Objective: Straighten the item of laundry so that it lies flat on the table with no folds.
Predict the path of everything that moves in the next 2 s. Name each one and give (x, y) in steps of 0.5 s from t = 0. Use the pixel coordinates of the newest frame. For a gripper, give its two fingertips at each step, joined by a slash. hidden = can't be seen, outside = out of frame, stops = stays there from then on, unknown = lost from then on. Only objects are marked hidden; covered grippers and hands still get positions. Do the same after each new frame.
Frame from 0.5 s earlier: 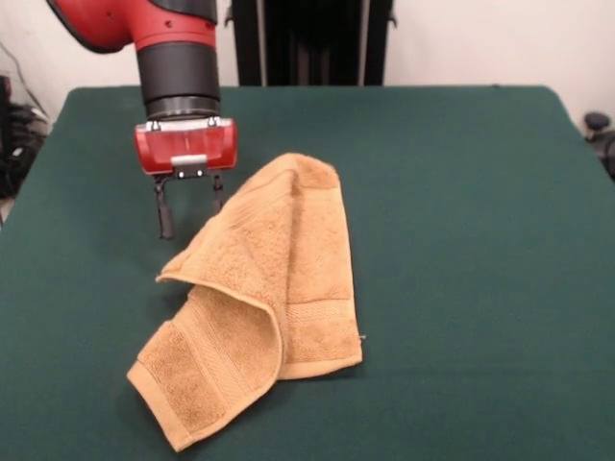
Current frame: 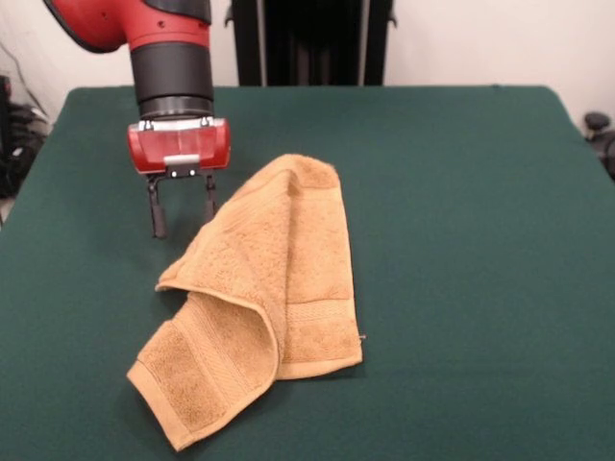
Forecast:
robot gripper: (160, 237)/(213, 230) (179, 243)/(233, 237) (190, 250)/(244, 244) (185, 253)/(241, 249) (184, 251)/(240, 247)

